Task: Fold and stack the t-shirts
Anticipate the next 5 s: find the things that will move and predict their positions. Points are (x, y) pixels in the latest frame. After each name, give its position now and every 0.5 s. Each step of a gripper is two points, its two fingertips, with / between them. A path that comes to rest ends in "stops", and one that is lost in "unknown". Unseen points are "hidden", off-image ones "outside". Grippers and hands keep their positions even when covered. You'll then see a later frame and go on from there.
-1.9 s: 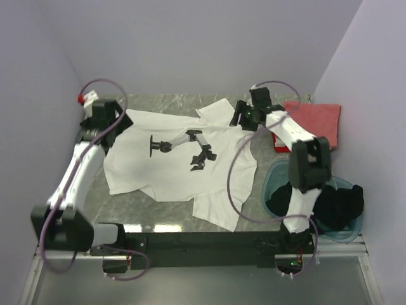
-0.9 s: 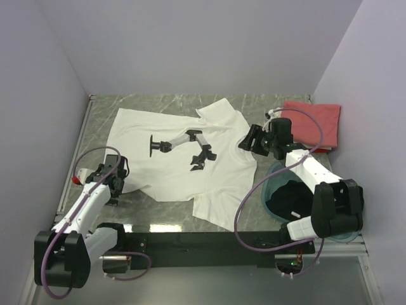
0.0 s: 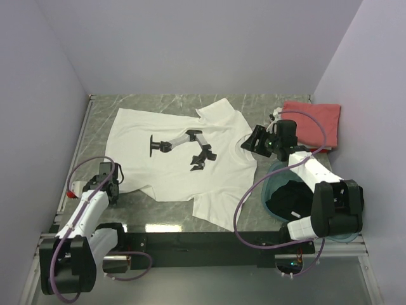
robot's left gripper: (111, 200)/(111, 189) (106, 190)/(106, 190) (92, 177)/(92, 177) (91, 176)/(91, 176) (94, 175)/(94, 175) stops
robot's right gripper: (242, 145)/(252, 149) (242, 145)/(252, 149) (223, 161)/(234, 161) (231, 205)/(243, 205) (227, 228)/(240, 227) (223, 228)/(234, 227) (230, 233)/(230, 233) (222, 231)/(233, 231) (220, 231)/(231, 231) (222, 232)/(229, 231) (223, 231)/(223, 231)

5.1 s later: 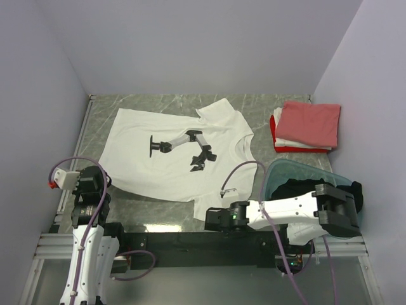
white printed t-shirt: (183, 160) (183, 164) (183, 163) (183, 160) (183, 155) (182, 152) (181, 150) stops
robot's left gripper: (94, 173)/(94, 173) (93, 174)/(93, 174) (95, 174)/(95, 174) (106, 164)/(106, 164) (108, 151)/(108, 151) (107, 144)/(107, 144) (106, 146)/(106, 146) (104, 149)/(104, 149) (105, 151)/(105, 151) stops
robot's right gripper: (232, 231)/(232, 231) (230, 240)/(230, 240) (230, 231)/(230, 231) (229, 196)/(229, 196) (228, 167)/(228, 167) (226, 152)/(226, 152) (226, 147)/(226, 147) (228, 145)/(228, 145) (231, 147)/(231, 147) (235, 146)/(235, 146) (238, 148)/(238, 148)

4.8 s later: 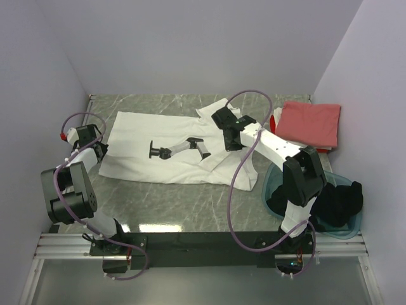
robot's left gripper: (102, 152)/(102, 152) (103, 152)/(104, 152) (97, 151)/(107, 137) (115, 150)/(129, 136) (131, 165)/(146, 153) (143, 164)/(159, 153) (162, 164)/(178, 156) (162, 166)/(177, 157) (160, 167)/(176, 158) (148, 163)/(165, 153) (115, 162)/(130, 147)
robot's right gripper: (237, 149)/(237, 149) (239, 148)/(239, 148) (235, 146)/(235, 146) (232, 140)/(232, 140) (227, 147)/(241, 146) (209, 161)/(222, 159) (207, 166)/(218, 164) (210, 163)/(210, 163) (200, 142)/(209, 140) (213, 154)/(224, 151) (222, 161)/(233, 159)

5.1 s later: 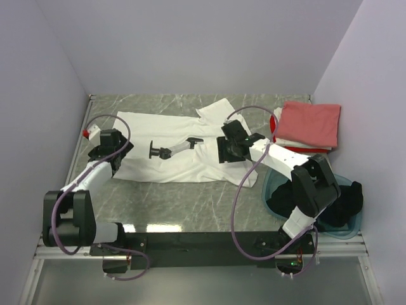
robot's left gripper: (111, 160)/(126, 145) (112, 156)/(124, 146) (119, 152)/(120, 151) (119, 149)/(119, 149) (117, 151)/(118, 151) (109, 151)/(120, 141) (117, 158)/(129, 147) (118, 158)/(129, 147) stops
robot's right gripper: (221, 161)/(233, 159) (224, 162)/(236, 162) (226, 161)/(237, 161) (226, 160)/(238, 160) (227, 160)/(238, 160) (233, 156)/(244, 157) (229, 146)/(239, 147) (229, 150)/(237, 151) (232, 150)/(235, 151) stops

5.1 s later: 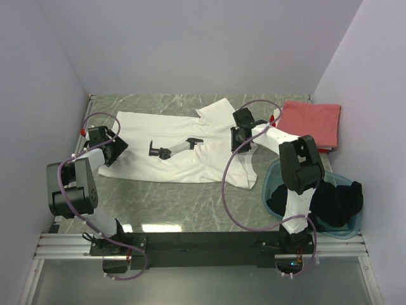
robot's left gripper: (115, 159)/(126, 147) (115, 158)/(126, 146) (115, 158)/(126, 147) (115, 158)/(126, 147) (115, 158)/(126, 147) (114, 158)/(125, 146) (114, 158)/(125, 146) (111, 159)/(123, 146) (124, 152)/(139, 141) (145, 161)/(161, 153) (142, 161)/(158, 152)
robot's right gripper: (233, 152)/(237, 152) (233, 151)/(237, 152) (232, 152)/(236, 152) (233, 153)/(236, 153) (235, 153)/(235, 153) (239, 152)/(239, 152) (242, 152)/(242, 152) (241, 152)/(250, 153) (241, 175)/(251, 176) (244, 180)/(244, 180) (248, 176)/(248, 176)

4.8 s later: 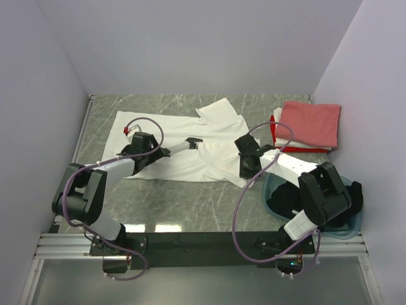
white printed t-shirt: (181, 146) (181, 146) (181, 146) (181, 146) (180, 150) (180, 157) (180, 164) (181, 167) (181, 167) (181, 172) (181, 176)
robot's left gripper: (145, 161)/(160, 153) (141, 161)/(157, 152) (139, 157)/(154, 147) (143, 159)/(159, 151) (143, 165)/(157, 156) (142, 179)/(156, 168) (137, 185)/(152, 173) (143, 181)/(159, 170) (144, 183)/(161, 173) (143, 188)/(159, 176) (138, 177)/(155, 165)
robot's right gripper: (245, 177)/(245, 177) (250, 176)/(251, 176) (245, 164)/(257, 165) (219, 162)/(231, 162) (215, 175)/(226, 174) (214, 188)/(225, 187) (218, 200)/(230, 199) (202, 189)/(214, 187) (199, 201)/(211, 197) (198, 209)/(210, 204) (201, 212)/(214, 207)

